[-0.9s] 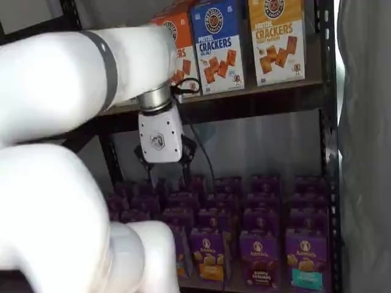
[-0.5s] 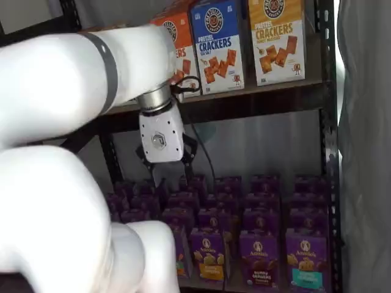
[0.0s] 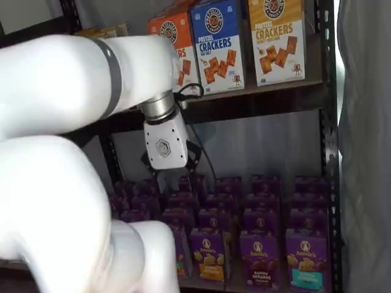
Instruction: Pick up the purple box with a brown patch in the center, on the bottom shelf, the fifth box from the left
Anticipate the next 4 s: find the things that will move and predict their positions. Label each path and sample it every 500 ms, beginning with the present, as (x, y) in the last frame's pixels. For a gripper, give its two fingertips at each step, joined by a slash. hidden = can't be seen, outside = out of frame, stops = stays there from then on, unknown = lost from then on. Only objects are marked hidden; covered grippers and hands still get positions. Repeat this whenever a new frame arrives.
gripper: (164, 187)/(193, 185) (168, 204)/(196, 202) (174, 221)/(202, 220) (185, 238)/(212, 238) (196, 249)/(222, 249) (206, 254)/(231, 254) (214, 254)/(239, 254) (221, 252)/(245, 252) (223, 247)/(247, 248)

